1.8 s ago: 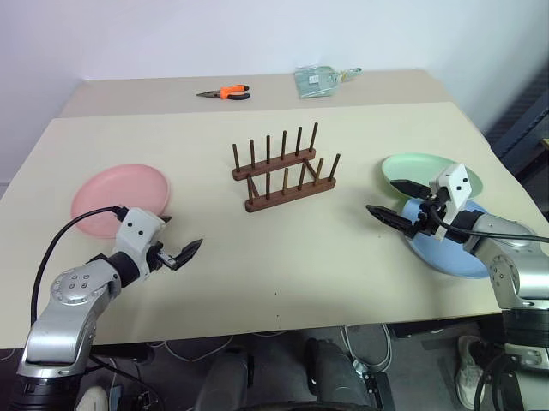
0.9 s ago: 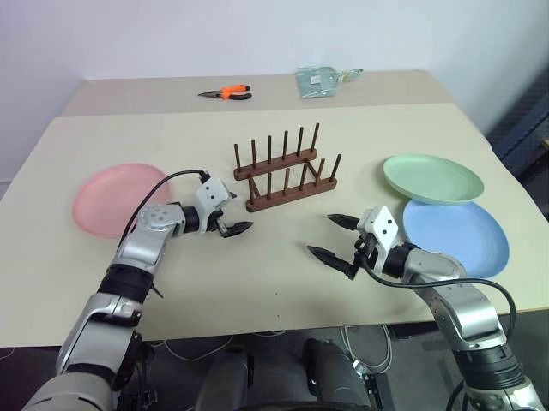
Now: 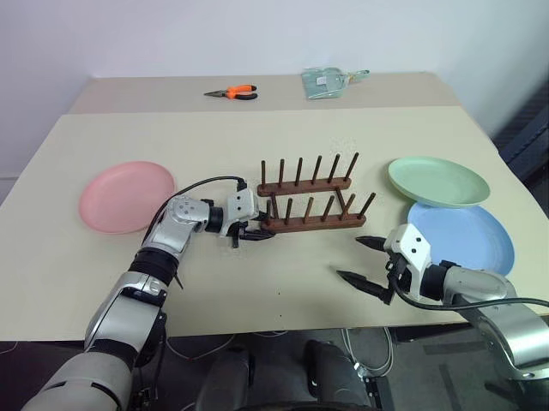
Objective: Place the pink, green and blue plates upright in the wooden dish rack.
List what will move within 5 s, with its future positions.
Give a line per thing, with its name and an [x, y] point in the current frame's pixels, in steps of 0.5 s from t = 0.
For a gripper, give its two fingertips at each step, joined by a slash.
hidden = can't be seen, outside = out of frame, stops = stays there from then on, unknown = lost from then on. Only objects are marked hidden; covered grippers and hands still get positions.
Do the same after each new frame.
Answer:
wooden dish rack: [312, 199] [309, 199] [306, 192] [303, 185] [305, 180] stops
pink plate: [127, 197] [122, 199] [120, 201] [118, 203] [121, 202] [139, 186] [233, 125] [292, 93] [339, 79] [364, 96] [358, 134]
blue plate: [461, 240] [455, 236] [452, 235] [450, 234] [455, 236] [461, 241] [456, 238] stops
left gripper: [276, 234]/[269, 217] [259, 247]/[256, 240] [186, 213]/[173, 206] [112, 178]/[89, 172] [51, 187]/[21, 188] [91, 190]/[79, 185] [186, 120]/[181, 118] [243, 70]/[231, 72] [254, 134]/[239, 125] [280, 205]/[267, 185] [295, 226]/[283, 205]
right gripper: [336, 271]/[355, 238] [360, 245]/[362, 241] [348, 241]/[355, 223] [336, 236]/[348, 206] [305, 231]/[318, 188] [295, 233]/[308, 190] [290, 198]/[301, 151] [296, 162]/[298, 138] [339, 120]/[343, 116] [361, 118]/[371, 115] [381, 113]/[397, 106]

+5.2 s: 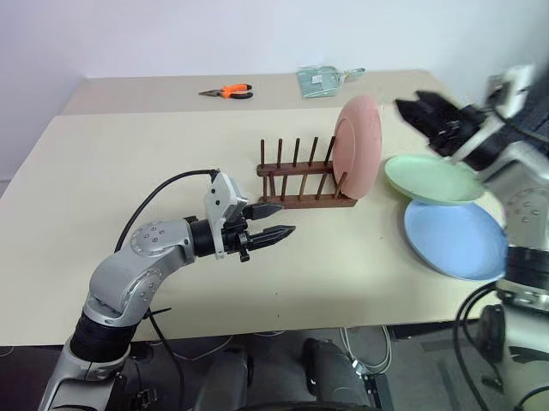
pink plate: [357, 147] [355, 146] [353, 146] [354, 147] [354, 147] [360, 148] [370, 151] [382, 154] [376, 151] stops
green plate: [434, 179] [438, 167] [443, 154] [393, 37] [329, 74] [323, 111] [316, 139] [322, 148] [317, 148] stops
blue plate: [456, 238] [454, 236] [451, 233] [452, 235] [452, 235] [452, 235] [452, 235] [460, 241] [455, 237] [446, 152] [433, 13]
left gripper: [296, 227]/[284, 206] [297, 232]/[285, 211] [298, 236]/[286, 215] [292, 231]/[279, 211] [253, 225]/[239, 207] [250, 223]/[236, 206] [256, 222]/[242, 205] [266, 225]/[253, 206] [279, 231]/[268, 211] [284, 234]/[273, 214] [287, 238]/[276, 218]
right gripper: [395, 101]/[415, 92] [412, 135]/[426, 128] [429, 170]/[437, 164] [408, 35]/[417, 34] [331, 71]/[340, 69] [317, 109]/[325, 108] [315, 114]/[338, 99] [410, 126]/[437, 100] [402, 234]/[421, 213] [405, 162]/[418, 152] [423, 3]/[431, 0]

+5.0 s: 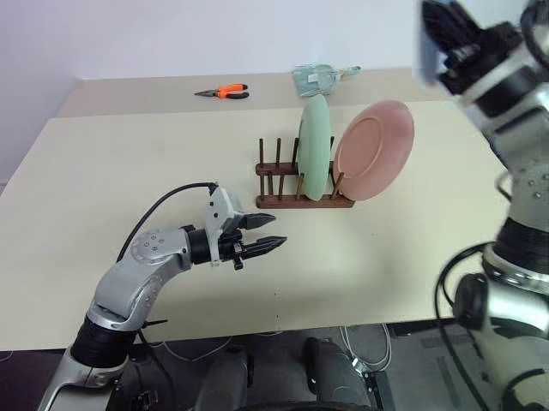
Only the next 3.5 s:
pink plate: [374, 151] [374, 151] [372, 151] [373, 151] [379, 153] [366, 149] [355, 147] [352, 147]
blue plate: [433, 13] [268, 57] [266, 111] [272, 126] [278, 145] [268, 149] stops
left gripper: [287, 238]/[276, 218] [249, 234]/[236, 216] [251, 233]/[237, 215] [254, 233]/[241, 215] [264, 238]/[252, 219] [286, 240]/[275, 219] [271, 241]/[259, 221] [214, 230]/[198, 217]
right gripper: [423, 3]/[431, 0] [266, 16]/[272, 16] [260, 84]/[266, 82] [286, 93]/[293, 90] [391, 78]/[396, 71] [417, 144]/[420, 140] [393, 155]/[395, 150] [413, 177]/[416, 173]

